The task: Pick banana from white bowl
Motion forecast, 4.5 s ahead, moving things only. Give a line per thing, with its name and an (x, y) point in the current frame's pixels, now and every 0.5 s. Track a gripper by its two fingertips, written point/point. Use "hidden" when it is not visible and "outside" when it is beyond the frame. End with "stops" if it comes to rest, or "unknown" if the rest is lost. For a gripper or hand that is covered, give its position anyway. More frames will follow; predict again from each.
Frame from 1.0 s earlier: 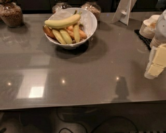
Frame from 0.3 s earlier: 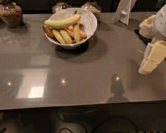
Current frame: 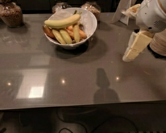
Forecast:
robot gripper with cream fingers: (126, 59)/(124, 13) (102, 43)/(102, 1) (93, 37)/(93, 0) (88, 34)/(89, 0) (79, 30)/(80, 0) (71, 27)/(72, 2) (68, 28)/(67, 6) (66, 30)/(65, 11) (66, 32)/(64, 16) (66, 29)/(65, 17)

